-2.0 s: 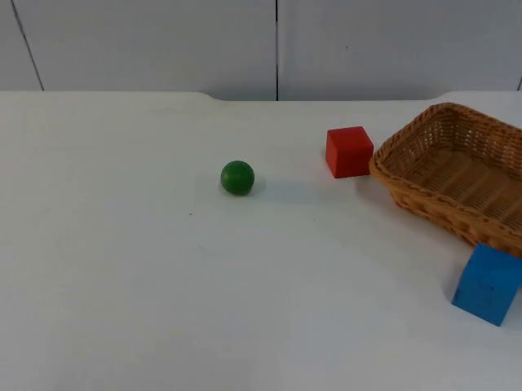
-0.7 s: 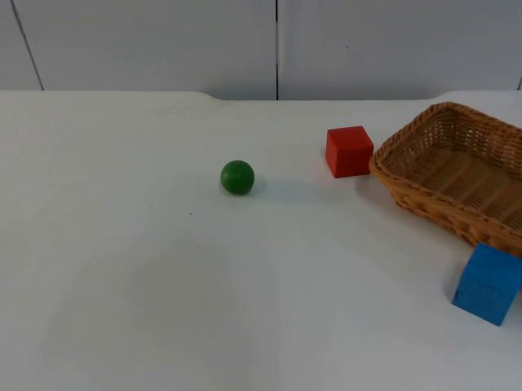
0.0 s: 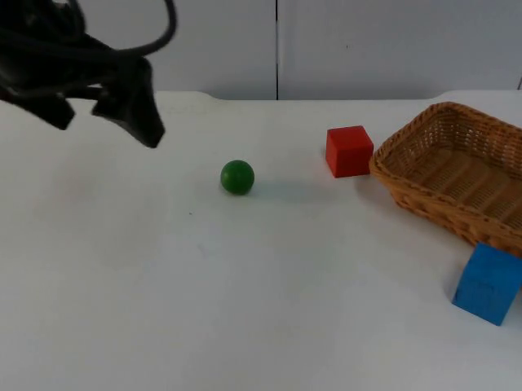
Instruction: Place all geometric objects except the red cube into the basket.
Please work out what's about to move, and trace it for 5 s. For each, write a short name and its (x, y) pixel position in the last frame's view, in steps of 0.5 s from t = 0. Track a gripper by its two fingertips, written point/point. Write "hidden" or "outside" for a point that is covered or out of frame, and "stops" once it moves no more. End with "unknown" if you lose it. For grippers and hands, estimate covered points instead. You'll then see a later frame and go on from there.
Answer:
green ball: (237, 178) (237, 178) (237, 178) (237, 178) (225, 118) (237, 57) (409, 107) hidden (493, 204) hidden hidden
left gripper: (67, 127)/(156, 145) (205, 124)/(268, 161) (209, 157)/(258, 194) (220, 182)/(252, 205) (207, 129)/(243, 145) (217, 71)/(259, 84) (386, 114)/(432, 138) (462, 157)/(508, 186) (459, 172)/(520, 211) (445, 183)/(515, 233) (425, 150)/(507, 197)

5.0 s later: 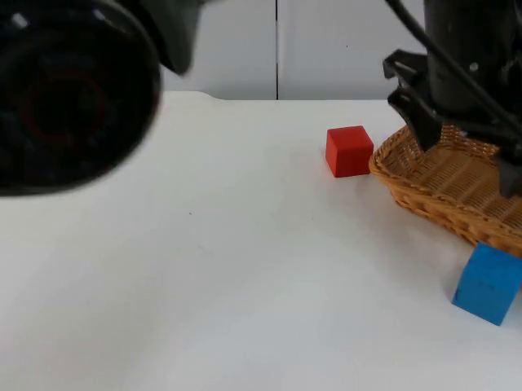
blue cube: (489, 283) (489, 283) (489, 283) (489, 283) (489, 283) (489, 283) (489, 283) (489, 283) (489, 283) (489, 283) (467, 235)
left gripper: (425, 150)/(507, 197) (306, 214)/(374, 283) (122, 265)/(193, 314) (0, 253)/(53, 270) outside outside outside outside outside outside outside
right gripper: outside outside outside outside outside outside outside (474, 252)/(520, 273) (440, 251)/(520, 281) (447, 283)/(520, 311) (431, 239)/(495, 258)

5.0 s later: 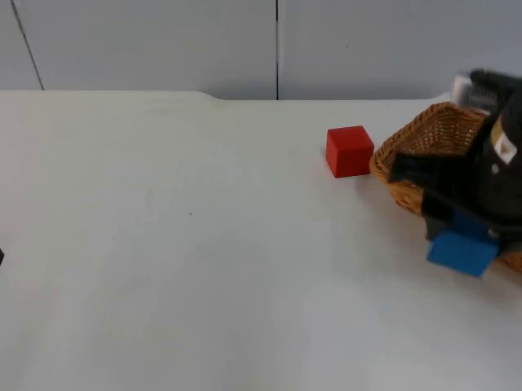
blue cube: (467, 235) (520, 178) hidden hidden (449, 160) stops
right gripper: (431, 239)/(495, 258) (511, 198)/(520, 204) outside outside (425, 178)/(478, 167) (433, 87)/(513, 76) outside outside outside outside outside

